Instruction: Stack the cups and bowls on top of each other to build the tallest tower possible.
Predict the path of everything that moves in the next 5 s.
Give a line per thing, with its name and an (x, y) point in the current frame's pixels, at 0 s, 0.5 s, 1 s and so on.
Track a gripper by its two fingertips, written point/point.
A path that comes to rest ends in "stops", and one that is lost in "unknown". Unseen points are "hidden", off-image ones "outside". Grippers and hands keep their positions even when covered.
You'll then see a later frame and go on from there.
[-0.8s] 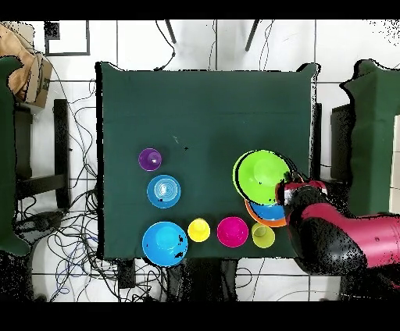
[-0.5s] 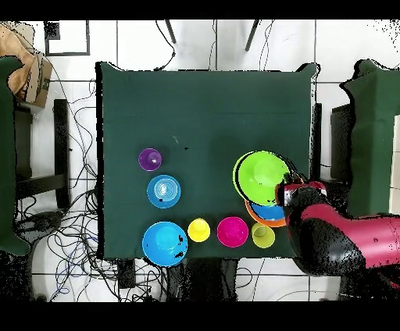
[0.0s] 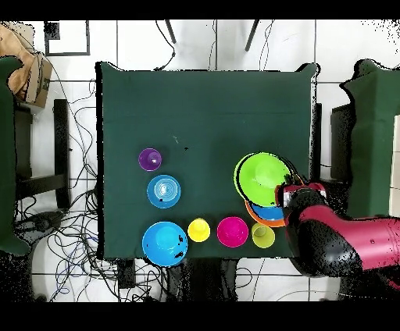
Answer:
green bowl: (262, 179) (261, 182) (259, 184) (258, 184) (258, 184) (257, 181) (257, 180) (258, 160) (257, 145) stops
gripper: (290, 175)/(290, 175) (288, 178)/(288, 178) (285, 179)/(285, 179) (284, 180)/(284, 180) (283, 180)/(283, 180) (283, 178)/(283, 178) (283, 176)/(283, 176) (276, 177)/(291, 176) (276, 176)/(291, 175) (275, 173)/(289, 172) (257, 158)/(271, 157)

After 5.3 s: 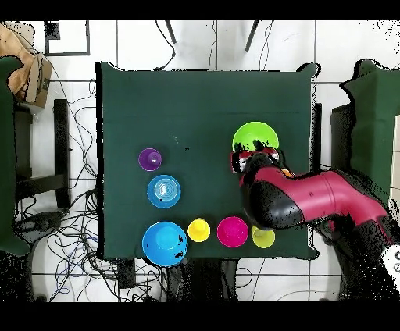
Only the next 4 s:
gripper: (241, 144)/(255, 142) (226, 135)/(240, 133) (233, 134)/(246, 132) (237, 137)/(250, 136) (236, 138)/(250, 137) (236, 143)/(249, 142) (234, 148)/(247, 147) (231, 139)/(245, 138) (231, 129)/(244, 129)

